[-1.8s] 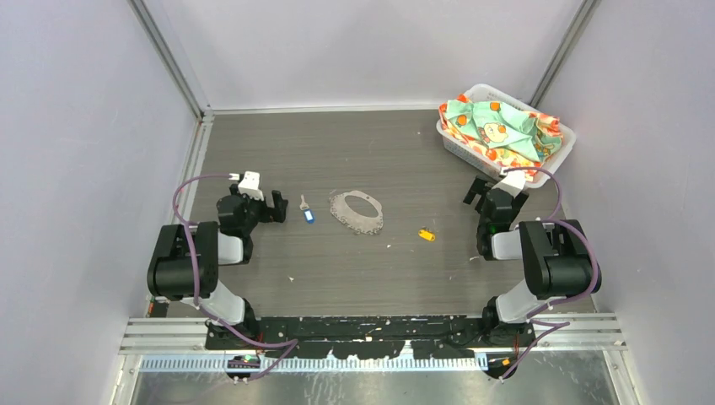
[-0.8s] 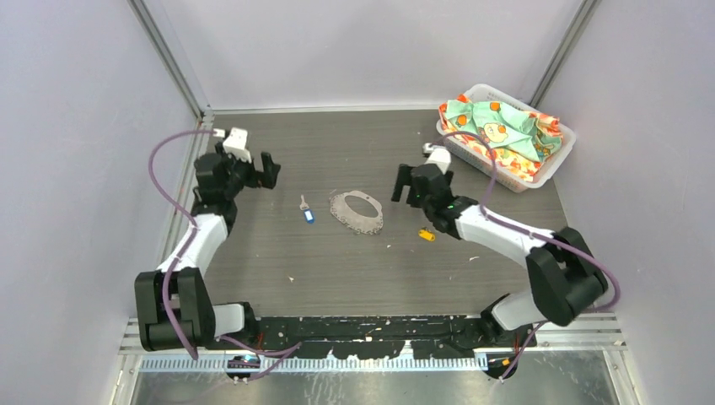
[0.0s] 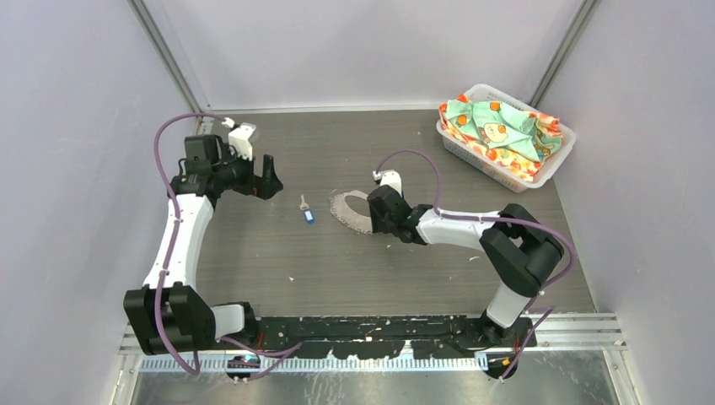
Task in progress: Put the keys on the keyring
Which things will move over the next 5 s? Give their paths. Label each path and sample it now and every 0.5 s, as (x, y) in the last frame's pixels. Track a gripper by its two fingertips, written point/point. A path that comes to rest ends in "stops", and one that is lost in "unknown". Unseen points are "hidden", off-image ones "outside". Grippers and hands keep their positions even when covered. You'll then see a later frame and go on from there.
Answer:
metal ring plate with small keyrings: (356, 211) (357, 213) (357, 214) (356, 226) (350, 258) (325, 278) (337, 282) (318, 278) (311, 274) (309, 270) (318, 281)
robot's left gripper: (254, 176)/(281, 185) (257, 179)/(283, 188) (262, 182)/(287, 194) (293, 191)/(306, 218) (305, 227)/(308, 254) (308, 239)/(309, 263) (310, 250)/(309, 261) (311, 255)/(310, 263) (310, 262)/(310, 263) (310, 255)/(310, 256) (305, 260)/(305, 261)
robot's right gripper: (377, 221)/(391, 218) (381, 222)/(385, 221) (380, 223)/(380, 223) (349, 212)/(349, 212) (330, 247)/(330, 247) (319, 252)/(319, 252) (312, 257)/(312, 257) (310, 259)/(310, 259) (306, 257)/(306, 257) (307, 268)/(313, 238) (335, 256)/(338, 232)

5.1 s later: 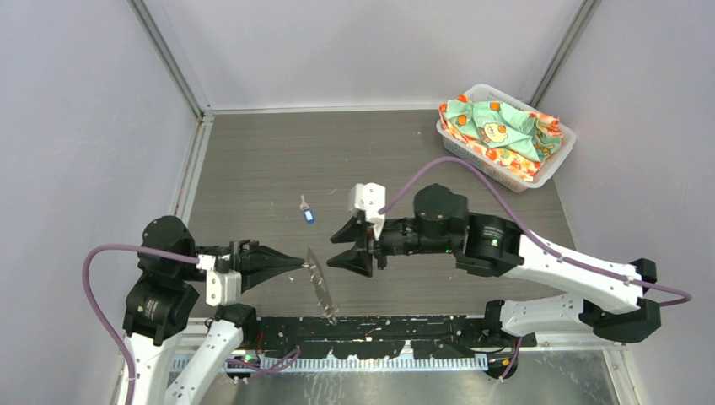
metal ring plate with small keyrings: (321, 285) (316, 270) (319, 270) (315, 271) (317, 277) (321, 275) (315, 274) (320, 288) (324, 286) stops
robot's left gripper: (305, 260)/(305, 261) (305, 262)/(305, 263) (307, 266)/(307, 267) (307, 263)/(307, 264) (307, 251)/(307, 276) (306, 251)/(306, 274) (308, 258)/(307, 273) (308, 262)/(308, 271) (311, 259)/(310, 270) (312, 269)/(312, 271) (319, 264)/(319, 265)
robot's right gripper: (328, 261)/(330, 240) (328, 263)/(329, 243) (317, 271)/(317, 258) (311, 263)/(311, 262) (318, 262)/(318, 262) (321, 263)/(321, 263) (316, 264)/(316, 264) (318, 270)/(318, 270) (318, 270)/(318, 270) (316, 271)/(316, 271) (333, 280)/(340, 254)

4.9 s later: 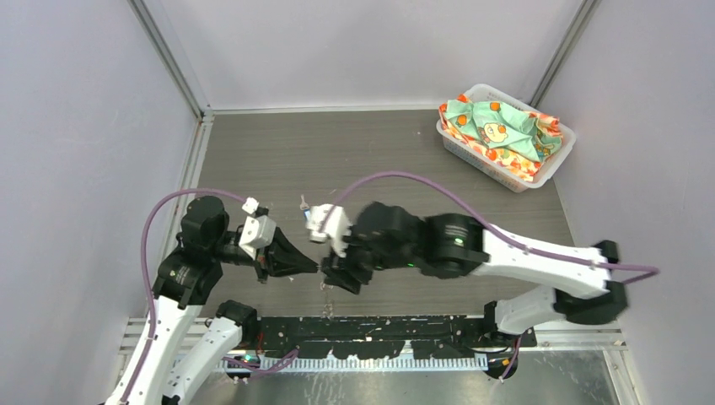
metal ring plate with small keyrings: (328, 284) (325, 274) (328, 272) (330, 283) (327, 269) (331, 273) (330, 277) (328, 281) (325, 285) (335, 280) (338, 286)
robot's left gripper: (318, 266)/(318, 267) (322, 260)/(322, 261) (322, 259)/(322, 259) (325, 251)/(320, 270) (326, 251)/(321, 269) (328, 270)/(324, 282) (330, 268)/(328, 275) (329, 273)/(329, 274) (325, 275)/(325, 276) (324, 276)/(324, 277) (331, 264)/(330, 265)
robot's right gripper: (326, 279)/(331, 256) (328, 266)/(332, 245) (325, 266)/(326, 260) (327, 258)/(327, 258) (331, 268)/(331, 268) (335, 269)/(335, 269) (334, 272)/(334, 272) (331, 277)/(332, 270) (365, 263)/(370, 240) (351, 270)/(354, 250) (349, 277)/(350, 257)

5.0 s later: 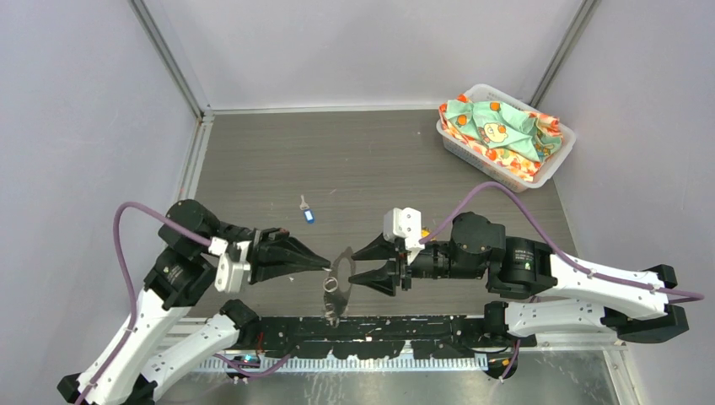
metal ring plate with small keyrings: (338, 286) (337, 260) (340, 254) (336, 264) (340, 265) (343, 266) (343, 271) (343, 276) (346, 275) (345, 269) (343, 269)
robot's left gripper: (331, 263)/(331, 264) (336, 249)/(336, 250) (339, 245)/(339, 246) (340, 244)/(340, 245) (341, 245)/(341, 246) (344, 235)/(339, 261) (338, 254)/(335, 266) (336, 259)/(334, 264) (336, 258)/(333, 269) (338, 251)/(336, 262) (341, 245)/(340, 254)
robot's right gripper: (349, 277)/(350, 257) (352, 264)/(354, 246) (340, 255)/(341, 244) (339, 247)/(339, 246) (341, 248)/(341, 244) (338, 243)/(338, 243) (337, 253)/(337, 253) (339, 255)/(339, 255) (342, 258)/(342, 258) (345, 245)/(345, 245) (340, 246)/(340, 246)

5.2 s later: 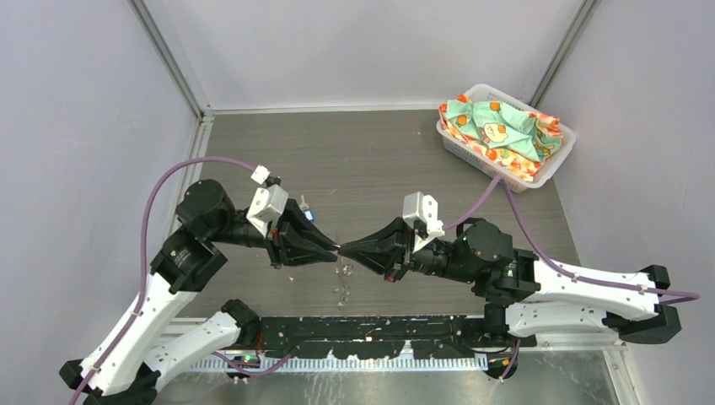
robot's left gripper: (340, 248)/(338, 256) (338, 253)/(338, 254) (338, 256)/(338, 257) (334, 261)/(334, 262) (334, 261)/(334, 262) (334, 261)/(333, 261) (331, 254)/(328, 272) (339, 244)/(338, 253) (338, 245)/(337, 250) (339, 243)/(339, 244) (338, 252)/(338, 253)
robot's right gripper: (339, 247)/(339, 247) (336, 252)/(338, 244) (334, 251)/(338, 233) (336, 253)/(337, 245) (333, 260)/(334, 251) (331, 256)/(331, 256) (348, 246)/(348, 246) (337, 239)/(337, 239) (334, 237)/(334, 237) (335, 240)/(338, 225) (338, 237)/(339, 220)

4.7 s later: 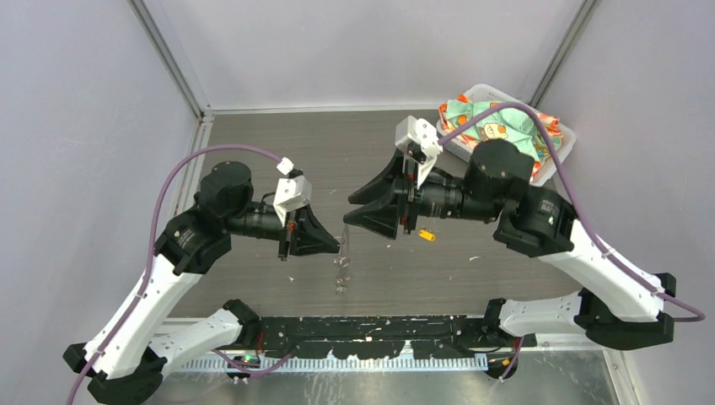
metal ring plate with small keyrings: (343, 260) (339, 274) (340, 270) (341, 267) (346, 258) (344, 253) (352, 256) (352, 254) (349, 254) (343, 258) (339, 274)
robot's left gripper: (340, 247)/(339, 248) (337, 254)/(337, 255) (338, 256)/(337, 257) (337, 257)/(337, 258) (337, 251)/(336, 263) (337, 245)/(337, 256) (342, 236)/(341, 246) (340, 237)/(340, 247) (336, 233)/(336, 242) (335, 238)/(335, 240) (333, 257)/(333, 258)
robot's right gripper: (344, 216)/(347, 198) (337, 248)/(337, 235) (336, 254)/(335, 243) (334, 248)/(334, 245) (341, 241)/(341, 241) (340, 228)/(340, 228) (334, 229)/(334, 229) (331, 230)/(331, 230) (330, 234)/(330, 234) (329, 240)/(330, 234) (337, 237)/(338, 224)

